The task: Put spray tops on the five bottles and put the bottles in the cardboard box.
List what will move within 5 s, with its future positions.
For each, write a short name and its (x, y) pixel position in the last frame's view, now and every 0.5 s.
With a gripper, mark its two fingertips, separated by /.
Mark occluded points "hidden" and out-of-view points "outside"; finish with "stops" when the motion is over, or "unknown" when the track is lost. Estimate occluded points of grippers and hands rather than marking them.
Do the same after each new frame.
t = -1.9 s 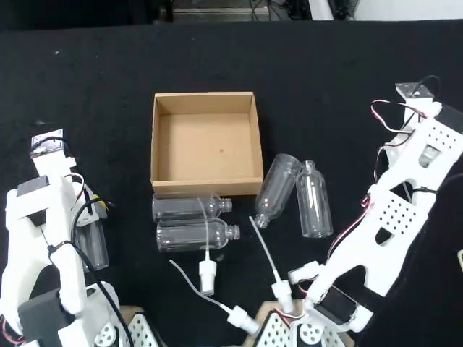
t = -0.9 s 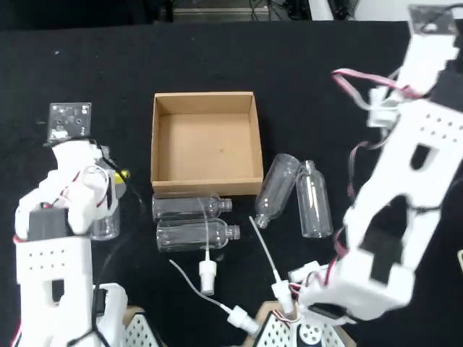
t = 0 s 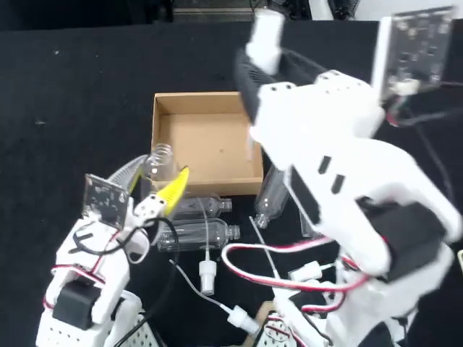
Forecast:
clear plastic bottle: (160, 181) (173, 183) (180, 178) (182, 173) (183, 172) (183, 172) (183, 172) (182, 168) (176, 146) (170, 125) (168, 111)
white spray top: (262, 61) (209, 64) (180, 74) (179, 88) (184, 110) (186, 136) (184, 147) (183, 142) (175, 119) (168, 97) (165, 83)
left gripper: (147, 155)/(187, 168) (162, 158)/(201, 172) (172, 153)/(207, 168) (173, 145)/(209, 160) (172, 143)/(210, 157) (172, 143)/(210, 157) (173, 142)/(211, 156) (171, 138)/(209, 151) (163, 117)/(201, 128) (155, 96)/(193, 104) (152, 83)/(189, 88)
right gripper: (242, 51)/(281, 49) (190, 56)/(224, 49) (161, 68)/(192, 58) (160, 82)/(191, 71) (165, 103)/(197, 89) (170, 123)/(202, 105) (210, 128)/(245, 114) (280, 140)/(319, 134) (281, 140)/(321, 136) (283, 140)/(324, 139) (284, 140)/(326, 141)

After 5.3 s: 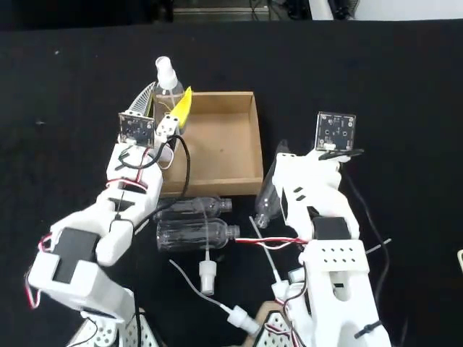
left gripper: (155, 82)/(190, 87) (153, 80)/(187, 85) (155, 88)/(188, 92) (152, 89)/(184, 92) (151, 88)/(184, 91) (148, 84)/(184, 88) (144, 81)/(185, 86) (141, 84)/(184, 88) (137, 93)/(181, 95) (128, 114)/(171, 117) (128, 160)/(166, 172)

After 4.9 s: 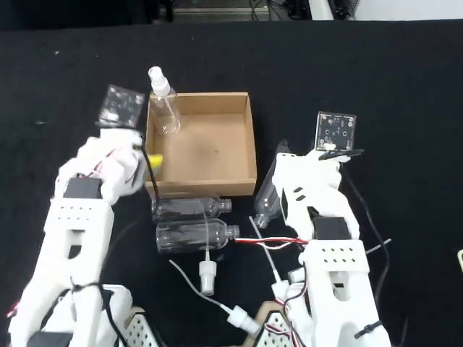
clear plastic bottle: (196, 235) (196, 235) (196, 236) (199, 237) (203, 238) (202, 238) (181, 235) (97, 227) (30, 224) (28, 242) (27, 239)
clear plastic bottle: (190, 207) (190, 207) (190, 207) (189, 207) (187, 207) (181, 207) stops
left gripper: (122, 150)/(162, 157) (153, 200)/(183, 233) (170, 219)/(197, 261) (179, 220)/(203, 259) (185, 221)/(207, 259) (186, 223)/(207, 258) (169, 226)/(185, 254) (86, 222)/(108, 250) (18, 221)/(47, 248) (16, 231)/(48, 258) (23, 219)/(54, 242)

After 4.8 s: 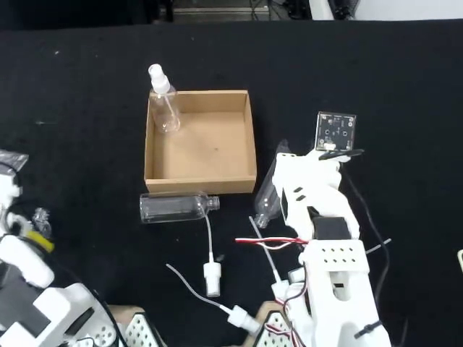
clear plastic bottle: (26, 239) (28, 239) (30, 239) (36, 229) (41, 219) (47, 210) (59, 204) (71, 199) (61, 203) (51, 208) (51, 208)
left gripper: (20, 223)/(53, 248) (26, 213)/(56, 234) (28, 215)/(64, 244) (28, 206)/(62, 222) (28, 196)/(61, 200) (28, 187)/(59, 179) (40, 187)/(71, 175) (52, 187)/(83, 171) (39, 192)/(68, 173) (26, 197)/(53, 176) (26, 197)/(53, 176)
right gripper: (284, 140)/(326, 141) (284, 140)/(326, 141) (284, 140)/(326, 141) (284, 140)/(326, 141) (284, 140)/(326, 141) (284, 140)/(326, 141) (272, 156)/(307, 142) (260, 172)/(288, 143) (226, 247)/(241, 213) (206, 287)/(221, 258) (206, 274)/(231, 254)

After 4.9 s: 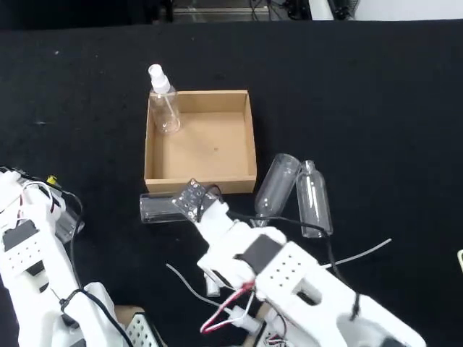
white spray top: (211, 264) (211, 264) (211, 264) (217, 267) (224, 269) (227, 268) (227, 266) (227, 265) (227, 264) (231, 267) (237, 273)
white spray top: (228, 311) (228, 311) (228, 311) (228, 311) (228, 311) (228, 311) (228, 311) (228, 311) (228, 311) (227, 314) (224, 322)
left gripper: (26, 197)/(53, 176) (26, 197)/(53, 176) (26, 197)/(53, 176) (24, 194)/(51, 174) (22, 193)/(49, 172) (21, 193)/(47, 173) (19, 194)/(46, 174) stops
right gripper: (207, 273)/(231, 253) (200, 275)/(228, 259) (199, 281)/(226, 264) (204, 281)/(230, 264) (212, 273)/(237, 258) (220, 273)/(235, 258) (228, 280)/(226, 264) (237, 288)/(216, 269) (239, 289)/(213, 274) (237, 289)/(216, 277) (237, 292)/(221, 279)

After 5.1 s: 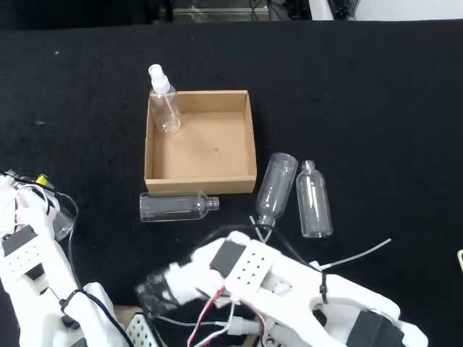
clear plastic bottle: (42, 206) (42, 206) (50, 191) (92, 164) (150, 155) (176, 166) (175, 168) (174, 170) stops
white spray top: (239, 275) hidden (287, 141) (310, 113) (310, 87) (221, 67) (187, 74) (158, 81) (152, 91) (151, 101) (157, 110)
left gripper: (17, 195)/(43, 175) (17, 195)/(43, 175) (23, 175)/(55, 158) (67, 145)/(107, 135) (132, 131)/(174, 131) (158, 137)/(199, 145) (157, 138)/(197, 147) (156, 139)/(196, 150) (153, 141)/(193, 153) stops
right gripper: (237, 293)/(222, 279) (231, 250)/(230, 230) (258, 168)/(283, 151) (287, 103)/(331, 98) (282, 79)/(334, 79) (197, 59)/(246, 55) (164, 64)/(203, 55) (136, 71)/(167, 57) (129, 83)/(160, 67) (127, 93)/(158, 77) (137, 102)/(165, 86)

